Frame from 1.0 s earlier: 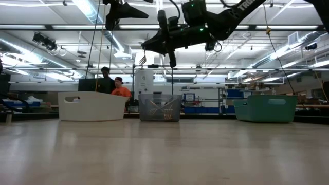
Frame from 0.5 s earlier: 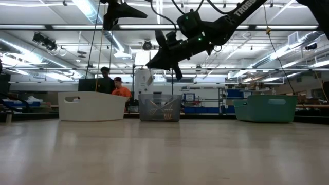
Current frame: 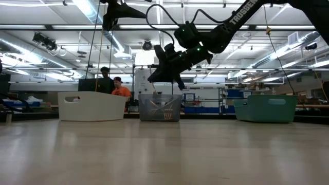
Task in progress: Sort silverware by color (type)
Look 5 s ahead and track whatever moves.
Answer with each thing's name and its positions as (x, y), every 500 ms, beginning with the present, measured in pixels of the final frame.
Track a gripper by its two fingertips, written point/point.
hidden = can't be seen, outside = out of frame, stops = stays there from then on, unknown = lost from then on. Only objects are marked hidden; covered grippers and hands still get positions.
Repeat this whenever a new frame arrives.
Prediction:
silver metal fork: (153, 85) (157, 90) (161, 96) (162, 103) (162, 106) stops
robot's left gripper: (147, 16)/(151, 1) (145, 20)/(150, 5) (144, 20)/(150, 6) (144, 22)/(149, 7) (125, 17)/(127, 9) (124, 23)/(125, 20) (110, 31)/(110, 30) (98, 36)/(98, 35) (92, 44)/(92, 43) (92, 53)/(92, 53) (92, 58)/(92, 58)
robot's right gripper: (149, 78)/(149, 79) (150, 79)/(150, 80) (158, 91)/(158, 91) (163, 97)/(166, 99) (170, 73)/(173, 77) (189, 47)/(191, 53) (208, 35)/(209, 41) (229, 12)/(229, 19) (249, 9)/(248, 17) (249, 34)/(249, 40) (248, 50)/(248, 54)

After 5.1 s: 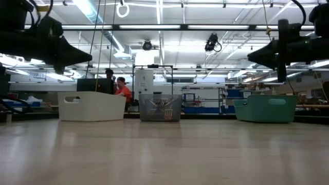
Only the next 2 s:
robot's right gripper: (248, 54)/(248, 58) (248, 64)/(248, 65) stops

